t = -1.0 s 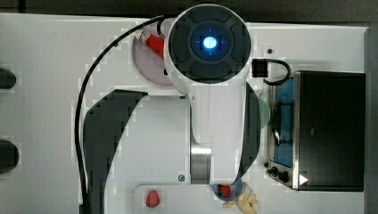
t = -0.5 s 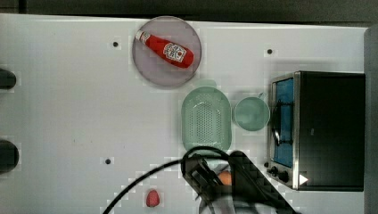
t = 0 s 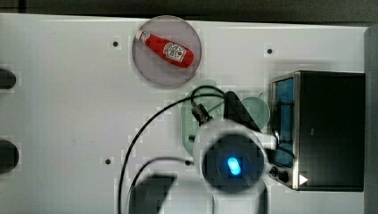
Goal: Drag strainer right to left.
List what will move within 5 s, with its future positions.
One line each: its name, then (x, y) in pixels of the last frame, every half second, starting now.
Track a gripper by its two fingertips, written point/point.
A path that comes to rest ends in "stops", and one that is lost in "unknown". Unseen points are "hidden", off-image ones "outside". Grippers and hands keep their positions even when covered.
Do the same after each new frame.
green oval strainer: (206, 122) (206, 122) (204, 122) (202, 122) (197, 123) (176, 126) (151, 129) (130, 128) (109, 126) (83, 124) (69, 128)
gripper: (224, 149)/(204, 118) (203, 147)/(197, 121) (195, 145)/(192, 121) (186, 141)/(184, 117) (182, 139)/(180, 116) (158, 144)/(157, 120) (133, 146)/(134, 122) (110, 143)/(111, 118) (97, 140)/(98, 116) (77, 137)/(79, 113) (58, 145)/(58, 121)

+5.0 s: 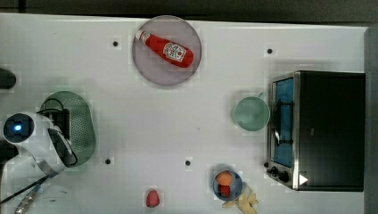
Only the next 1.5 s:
gripper: (58, 146)/(58, 122) (71, 154)/(68, 129) (114, 107)/(99, 73) (272, 121)/(251, 81)

